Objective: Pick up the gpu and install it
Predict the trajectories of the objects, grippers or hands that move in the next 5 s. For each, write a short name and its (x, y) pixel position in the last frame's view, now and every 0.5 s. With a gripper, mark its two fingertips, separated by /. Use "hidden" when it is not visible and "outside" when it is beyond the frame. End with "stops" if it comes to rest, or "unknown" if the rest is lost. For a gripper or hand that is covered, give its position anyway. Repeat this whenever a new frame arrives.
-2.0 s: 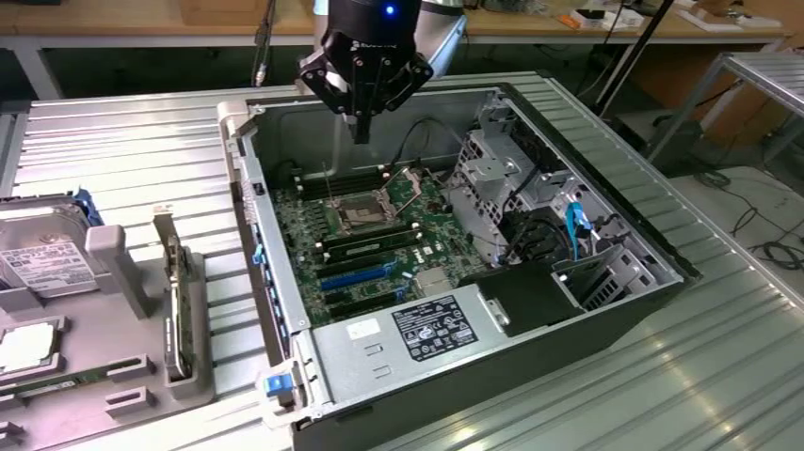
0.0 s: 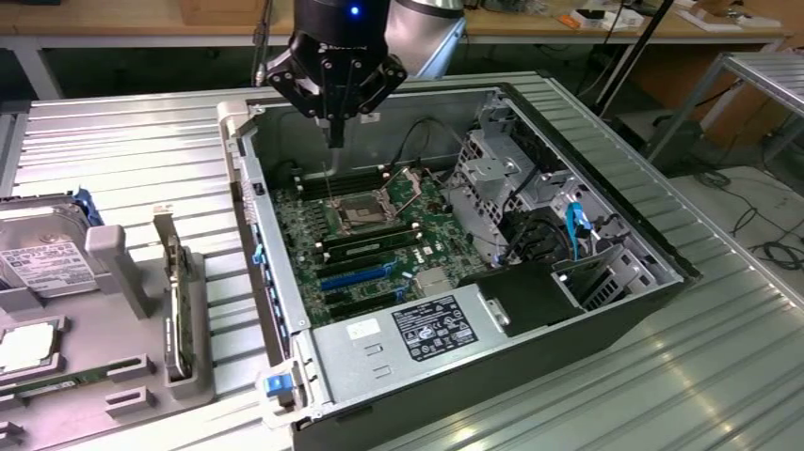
gripper: (333, 140)/(332, 140) (326, 141)/(326, 141) (320, 142)/(319, 142) (314, 143)/(314, 143) (307, 144)/(306, 144) (299, 145)/(298, 145) (294, 145)/(293, 145) (288, 146)/(287, 146) (278, 147)/(278, 147) (272, 148)/(271, 148) (264, 149)/(264, 149)

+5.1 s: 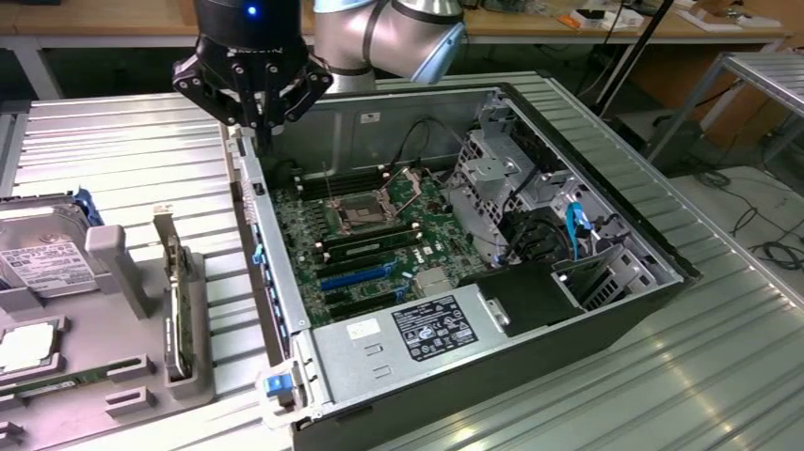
gripper: (263, 149)/(262, 149) (255, 150)/(255, 150) (247, 151)/(247, 151) (236, 152)/(235, 153) (221, 155)/(220, 155) (212, 156)/(211, 156) (202, 158)/(201, 158) (190, 160)/(190, 160) (181, 162)/(180, 162) (172, 163)/(171, 164) (158, 166)/(157, 166)

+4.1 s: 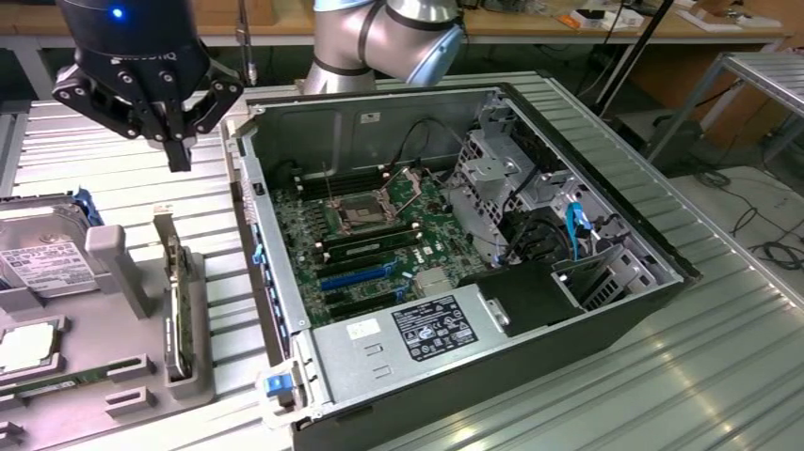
gripper: (179, 162)/(179, 162) (170, 164)/(170, 164) (155, 166)/(154, 166) (141, 168)/(141, 168) (130, 170)/(129, 170) (129, 170)/(129, 170) (129, 170)/(129, 170) (129, 170)/(129, 170) (136, 169)/(122, 171) (154, 166)/(103, 171) (154, 167)/(103, 172)

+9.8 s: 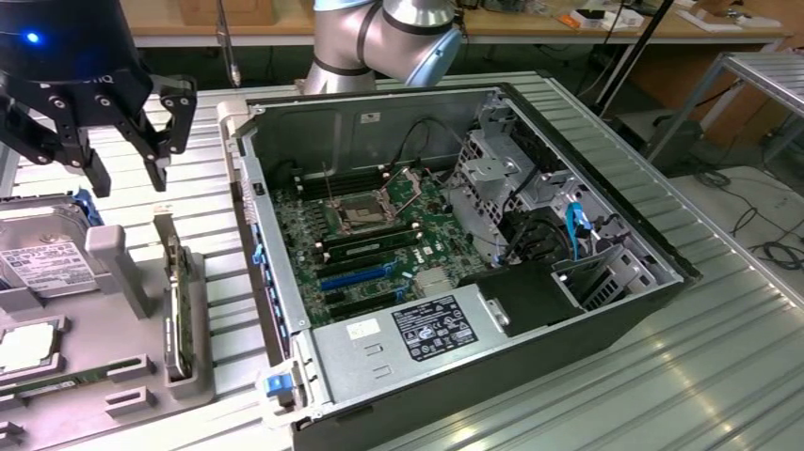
gripper: (156, 182)/(105, 187) (157, 183)/(106, 189) (157, 184)/(106, 190) (158, 186)/(107, 191) (159, 188)/(108, 194) (159, 190)/(109, 195) (160, 191)/(110, 197) (160, 192)/(110, 198) (160, 193)/(111, 199) (161, 195)/(111, 201) (162, 199)/(113, 205)

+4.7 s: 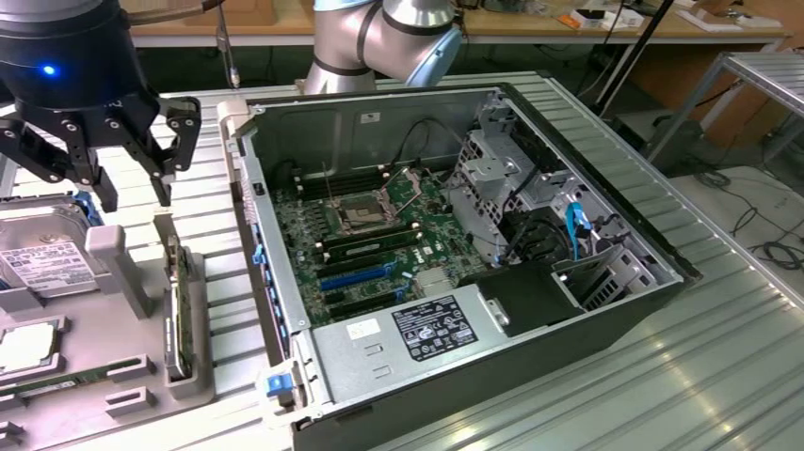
gripper: (162, 197)/(112, 202) (163, 200)/(114, 206) (163, 202)/(115, 208) (164, 205)/(116, 211) (164, 207)/(117, 213) (165, 212)/(118, 217) (166, 214)/(119, 220) (166, 217)/(119, 222) (167, 220)/(120, 226) (167, 225)/(121, 232) (168, 233)/(121, 239)

